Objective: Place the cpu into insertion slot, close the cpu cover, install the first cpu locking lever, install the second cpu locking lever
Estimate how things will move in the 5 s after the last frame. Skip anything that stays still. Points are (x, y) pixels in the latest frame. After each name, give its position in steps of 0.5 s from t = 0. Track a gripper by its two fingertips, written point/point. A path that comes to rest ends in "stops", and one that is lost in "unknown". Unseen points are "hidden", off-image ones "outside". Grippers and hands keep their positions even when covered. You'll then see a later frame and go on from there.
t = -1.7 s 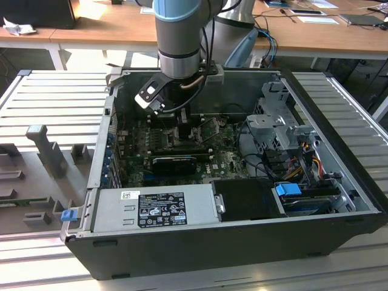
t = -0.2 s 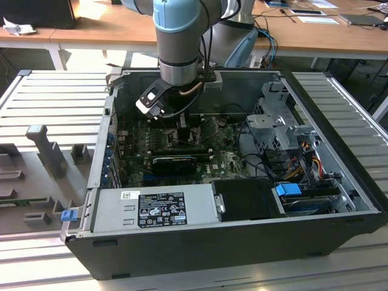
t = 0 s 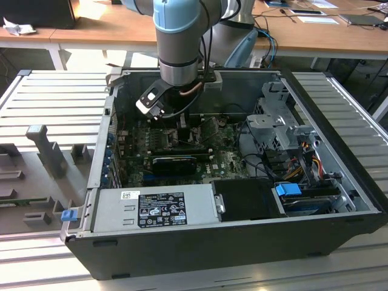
gripper: (183, 144)/(182, 132) (183, 145)/(182, 133) (183, 145)/(182, 133) (183, 145)/(182, 131) (183, 142)/(182, 133) (183, 138)/(183, 136) (183, 137)/(183, 137) (183, 136)/(183, 136) (183, 136)/(183, 136) (183, 136)/(183, 136) (184, 132)/(184, 132)

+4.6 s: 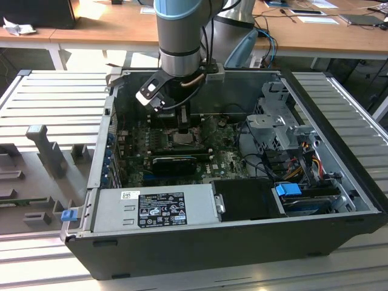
gripper: (183, 136)/(183, 136) (184, 132)/(184, 132) (184, 132)/(184, 132) (186, 131)/(186, 131) (188, 131)/(188, 131) (189, 127)/(189, 127) (189, 126)/(189, 126) (189, 126)/(189, 126) (189, 126)/(189, 126) (191, 126)/(191, 126) (193, 126)/(193, 126)

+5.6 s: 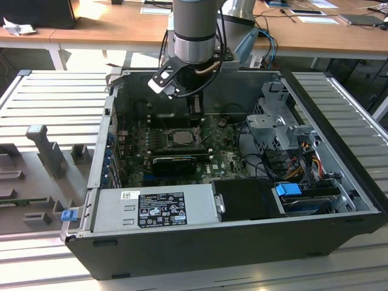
gripper: (194, 125)/(194, 125) (195, 125)/(195, 125) (196, 123)/(196, 123) (198, 122)/(198, 122) (199, 121)/(199, 121) (202, 121)/(202, 121) (203, 121)/(203, 121) (205, 121)/(205, 121) (207, 121)/(207, 121) (209, 121)/(209, 121) (212, 121)/(212, 121)

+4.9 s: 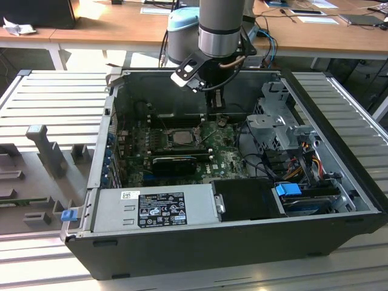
metal CPU socket cover: (208, 129) (208, 129) (208, 129) (208, 129) (208, 129) (208, 129) (207, 129) (205, 128) (202, 127) (200, 126) (199, 125)
gripper: (211, 121)/(211, 121) (214, 121)/(214, 120) (216, 121)/(216, 120) (219, 120)/(219, 120) (220, 121)/(220, 121) (223, 121)/(223, 121) (221, 124)/(221, 124) (219, 124)/(219, 124) (216, 125)/(216, 124) (214, 125)/(214, 124) (211, 125)/(211, 124)

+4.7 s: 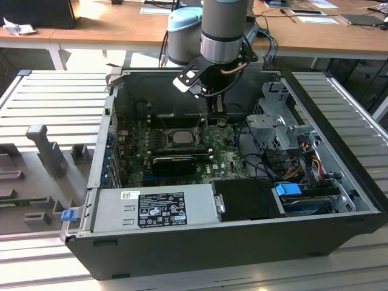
metal CPU socket cover: (199, 126) (198, 125) (197, 125) (194, 126) (188, 133) (184, 138) stops
gripper: (213, 125)/(213, 124) (210, 125)/(210, 124) (207, 125)/(207, 125) (206, 125)/(206, 125) (204, 125)/(204, 125) (202, 125)/(202, 125) (200, 129)/(200, 128) (195, 130)/(195, 130) (188, 131)/(188, 131) (183, 132)/(183, 131) (180, 132)/(180, 131)

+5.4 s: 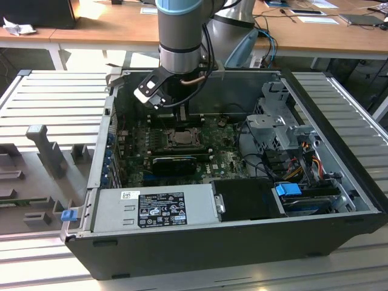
gripper: (180, 132)/(180, 131) (180, 131)/(180, 131) (180, 131)/(180, 130) (180, 130)/(180, 130) (180, 130)/(180, 130) (180, 128)/(180, 127) (180, 126)/(180, 126) (180, 124)/(180, 124) (180, 124)/(180, 123) (181, 122)/(180, 122) (181, 120)/(181, 120)

